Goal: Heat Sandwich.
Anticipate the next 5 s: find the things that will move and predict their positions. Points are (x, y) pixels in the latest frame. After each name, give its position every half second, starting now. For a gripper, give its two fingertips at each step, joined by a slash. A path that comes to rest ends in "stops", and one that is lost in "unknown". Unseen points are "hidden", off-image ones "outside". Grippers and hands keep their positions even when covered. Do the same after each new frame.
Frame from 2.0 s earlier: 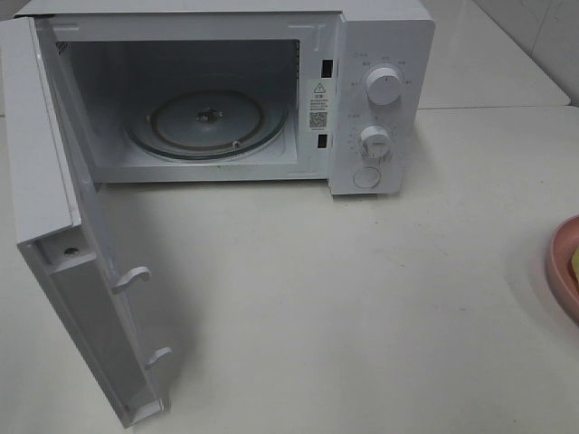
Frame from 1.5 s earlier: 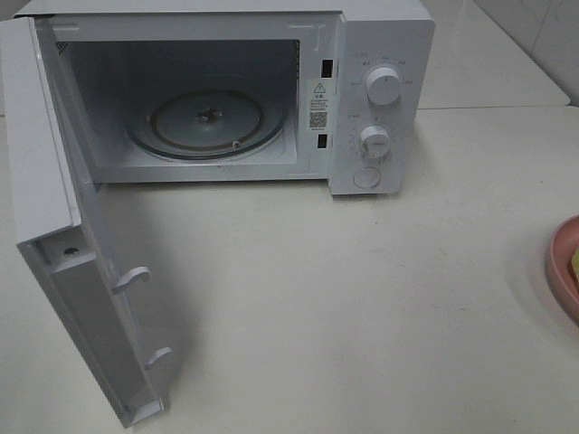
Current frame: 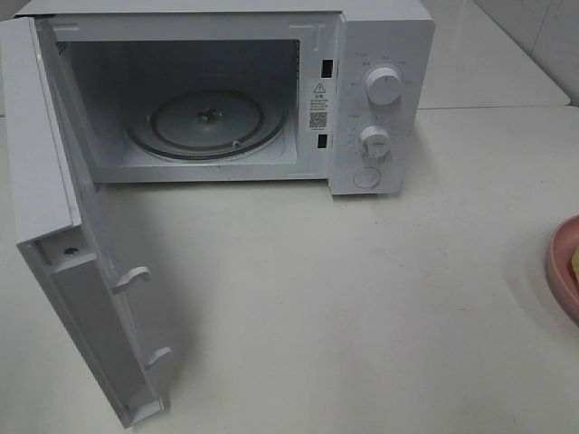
microwave door: (72, 202) (72, 202) (72, 202) (72, 202) (86, 197) (148, 171) (183, 135) (187, 117) (187, 116) (188, 112) (188, 110)
black robot gripper: outside outside outside outside (24, 197)/(17, 139) (105, 196)/(92, 138) (185, 171)/(155, 119) (260, 139)/(223, 98) (302, 112)/(264, 79) (341, 116)/(301, 85) (346, 118)/(307, 87)

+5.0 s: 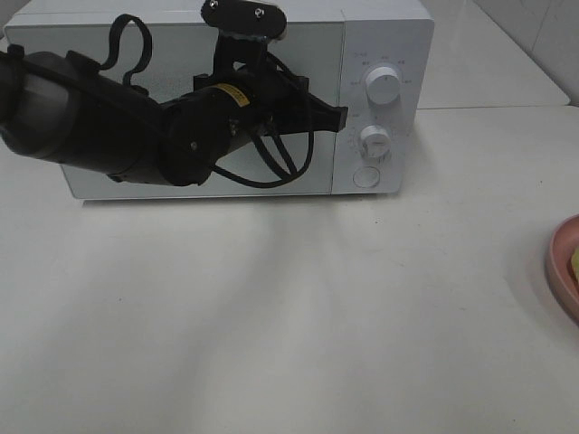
black robot gripper: (346, 118)/(307, 87) (343, 123)/(306, 92) (335, 157)/(308, 124) (327, 192)/(311, 156) (318, 226)/(314, 188) (216, 232)/(210, 182) (114, 238)/(106, 176) (33, 242)/(24, 172) outside outside outside

